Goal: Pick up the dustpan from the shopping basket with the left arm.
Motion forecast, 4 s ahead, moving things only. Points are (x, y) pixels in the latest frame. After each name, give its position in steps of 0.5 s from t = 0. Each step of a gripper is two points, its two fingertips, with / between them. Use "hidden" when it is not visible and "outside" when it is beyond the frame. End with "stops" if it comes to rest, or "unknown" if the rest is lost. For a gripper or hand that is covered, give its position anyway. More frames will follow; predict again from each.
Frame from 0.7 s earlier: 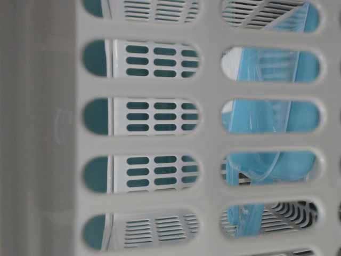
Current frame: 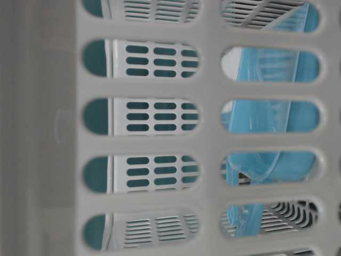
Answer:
blue plastic dustpan: (273, 107) (273, 107) (273, 107) (273, 107) (233, 102) hidden hidden hidden hidden
black robot gripper: outside outside outside (290, 216)/(290, 227) (222, 198)/(222, 209) outside outside outside outside

